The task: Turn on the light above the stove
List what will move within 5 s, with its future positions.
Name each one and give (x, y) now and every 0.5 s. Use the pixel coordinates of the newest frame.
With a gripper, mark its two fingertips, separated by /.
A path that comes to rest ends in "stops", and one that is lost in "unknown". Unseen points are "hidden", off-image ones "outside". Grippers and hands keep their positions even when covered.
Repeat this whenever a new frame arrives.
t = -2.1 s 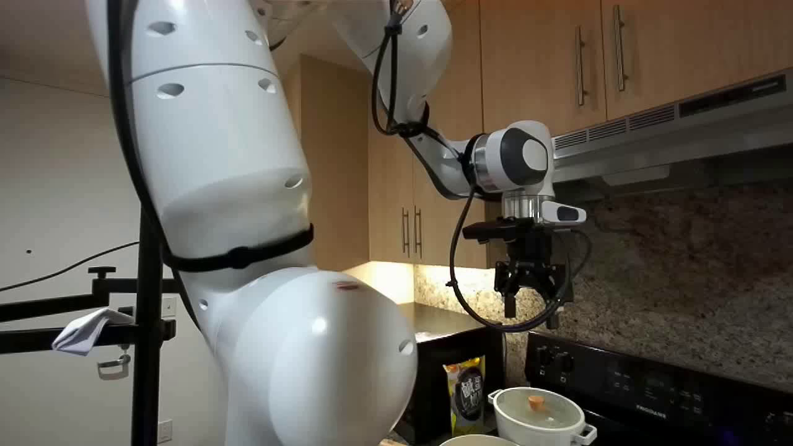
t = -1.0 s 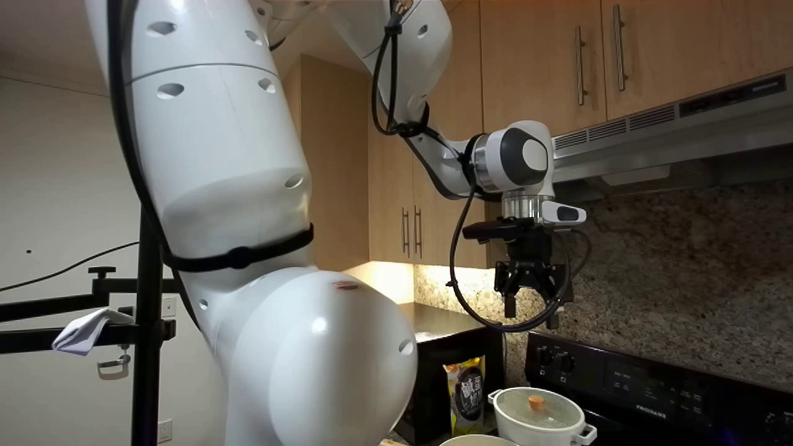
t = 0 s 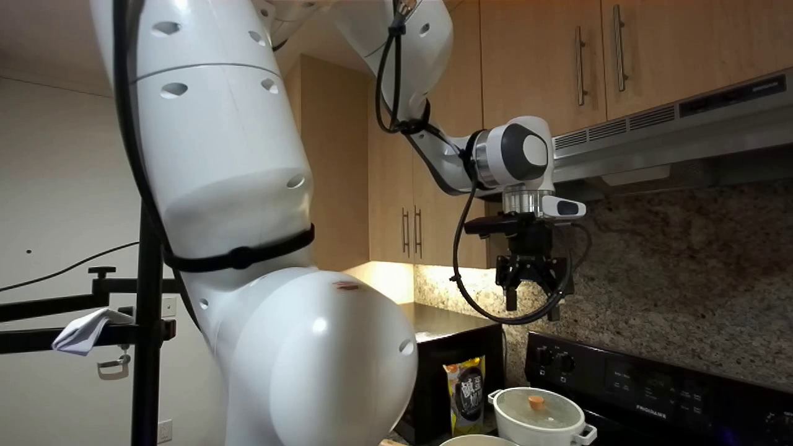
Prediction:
gripper: (553, 321)/(514, 312) (555, 293)/(519, 287) (558, 265)/(526, 264) (576, 232)/(544, 239) (608, 178)/(572, 195) (611, 171)/(575, 189) (613, 157)/(577, 176) (640, 115)/(598, 140) (655, 101)/(606, 126) (662, 100)/(610, 121) (689, 96)/(634, 117)

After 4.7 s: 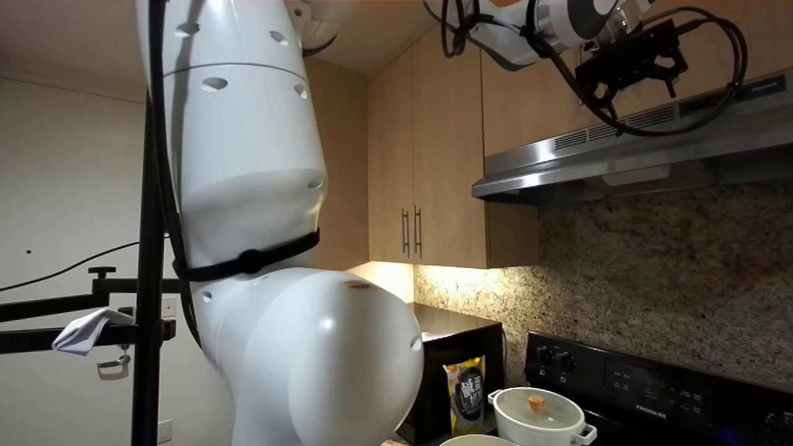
gripper: (671, 96)/(618, 116) (703, 98)/(646, 120) (707, 101)/(650, 123) (717, 97)/(658, 120) (723, 95)/(663, 115) (722, 100)/(663, 117) (714, 99)/(657, 115) (724, 97)/(666, 114) (732, 98)/(673, 115) (729, 99)/(671, 115) (707, 111)/(653, 124)

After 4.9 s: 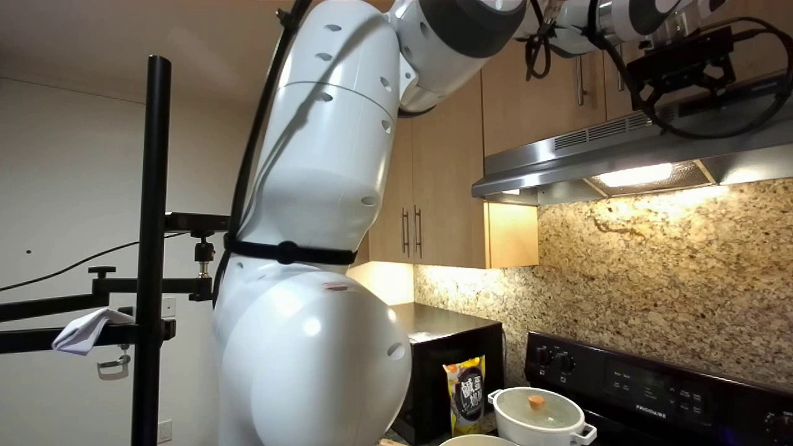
gripper: (714, 107)/(658, 121) (706, 112)/(652, 125) (711, 102)/(656, 118) (693, 89)/(640, 109) (683, 95)/(633, 114) (679, 99)/(630, 116) (679, 99)/(630, 117) (678, 91)/(629, 109) (678, 79)/(628, 99) (679, 89)/(626, 107) (671, 117)/(615, 132)

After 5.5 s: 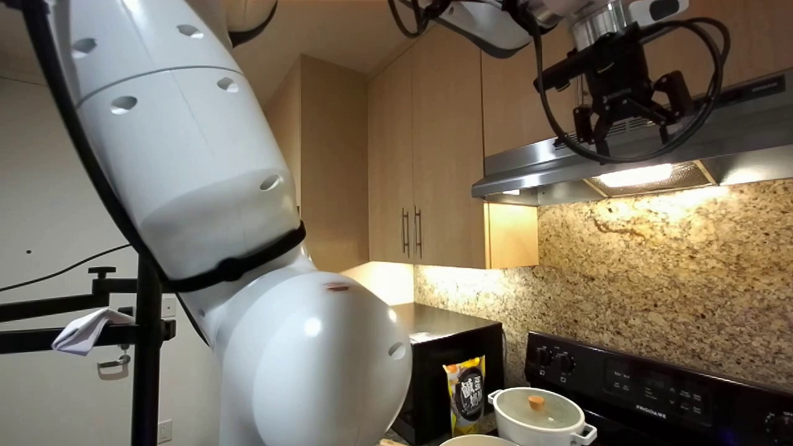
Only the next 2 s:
gripper: (670, 151)/(610, 162) (635, 211)/(575, 209) (612, 247)/(553, 239) stops

